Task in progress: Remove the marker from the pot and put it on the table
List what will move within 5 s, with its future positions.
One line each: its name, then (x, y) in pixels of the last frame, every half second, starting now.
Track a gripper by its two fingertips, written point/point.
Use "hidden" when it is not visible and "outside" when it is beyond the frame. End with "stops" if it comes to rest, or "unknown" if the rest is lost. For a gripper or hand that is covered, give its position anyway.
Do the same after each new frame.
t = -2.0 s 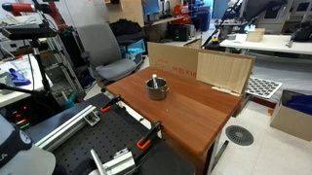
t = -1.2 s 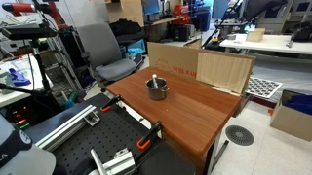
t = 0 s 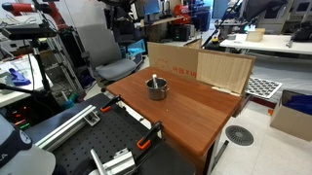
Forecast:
gripper: (137, 38)/(120, 42) (156, 38)/(134, 47) (165, 42)/(143, 53) (167, 54)/(147, 63) (162, 64)/(144, 71) (165, 69)/(147, 75) (165, 76)/(148, 81) (164, 78)/(148, 83) (162, 79)/(155, 81) (160, 80)/(156, 81) (161, 79)/(158, 80)

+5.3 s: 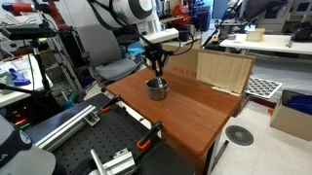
white marker with black cap: (160, 82) (152, 73) (141, 63) (133, 60) (132, 65) (133, 70) (135, 75) (137, 80) (142, 83) stops
gripper: (162, 75)/(158, 76) (154, 68)/(150, 69) (142, 51)/(138, 53) (134, 48)/(130, 48) (136, 55)/(132, 55) (137, 65)/(134, 64) (140, 70)/(136, 70) (142, 76)/(139, 75) (146, 79)/(144, 79) (151, 80)/(145, 79) (155, 76)/(142, 76)

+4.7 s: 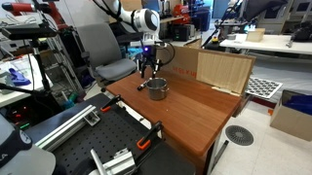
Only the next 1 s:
gripper: (153, 78)/(144, 78) (156, 75)/(142, 75) (153, 66)/(140, 67)

